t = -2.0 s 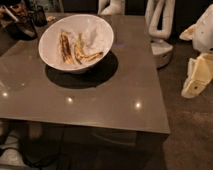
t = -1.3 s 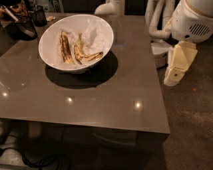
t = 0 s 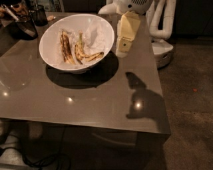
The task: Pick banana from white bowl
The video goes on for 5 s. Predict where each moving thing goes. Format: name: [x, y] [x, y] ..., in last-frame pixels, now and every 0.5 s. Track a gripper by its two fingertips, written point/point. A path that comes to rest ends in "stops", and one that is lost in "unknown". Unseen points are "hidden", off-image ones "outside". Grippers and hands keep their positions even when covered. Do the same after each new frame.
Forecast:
robot gripper: [120, 55]/[116, 12] [111, 51]/[109, 10] [97, 46]/[101, 10] [92, 51]/[100, 17] [83, 57]/[95, 28] [79, 58]/[93, 32] [71, 55]/[88, 33] [68, 52]/[87, 33] [70, 51]/[89, 35] [72, 53]/[91, 39] [74, 56]/[92, 44]

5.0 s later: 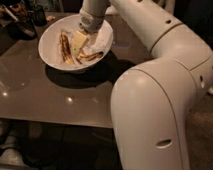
robot gripper: [74, 56]/[92, 44] [74, 59]/[89, 47] [73, 60]/[87, 48] [73, 60]/[87, 48] [75, 59]/[89, 48] [74, 61]/[87, 50] [74, 61]/[87, 51] [75, 61]/[86, 52] [77, 61]/[85, 54] stops

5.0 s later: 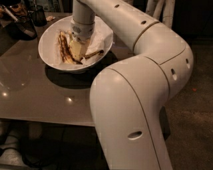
curved spotted banana: [83, 52] [84, 49] [85, 46] [85, 46] [84, 44] [83, 55] stops
robot gripper: [79, 61]/[83, 55] [80, 58]/[84, 53] [81, 54]/[85, 50] [82, 54]/[86, 49] [81, 51]/[85, 46] [82, 44]/[84, 41] [82, 44]/[84, 41] [80, 46]/[85, 39] [75, 51]/[89, 34] [69, 55]/[94, 24] [68, 56]/[97, 21]

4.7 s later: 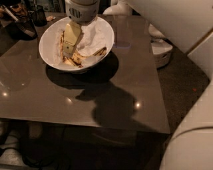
robot gripper: [68, 56]/[95, 21] [68, 55]/[98, 22] [69, 54]/[98, 25] [72, 53]/[95, 29] [73, 54]/[92, 33] [73, 57]/[90, 36] [75, 59]/[89, 40] [77, 62]/[91, 44] [79, 63]/[93, 47] [80, 64]/[94, 50] [81, 63]/[92, 53]

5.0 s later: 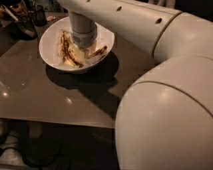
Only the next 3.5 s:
curved spotted banana: [84, 54] [85, 54] [87, 53] [89, 52] [89, 50] [90, 45] [88, 39] [87, 34]
robot gripper: [81, 63]/[92, 53] [82, 62]/[90, 55] [83, 61]/[90, 55] [85, 59]/[90, 53] [85, 56]/[90, 51] [85, 51]/[91, 47] [83, 45]/[89, 40] [82, 40]/[88, 35]

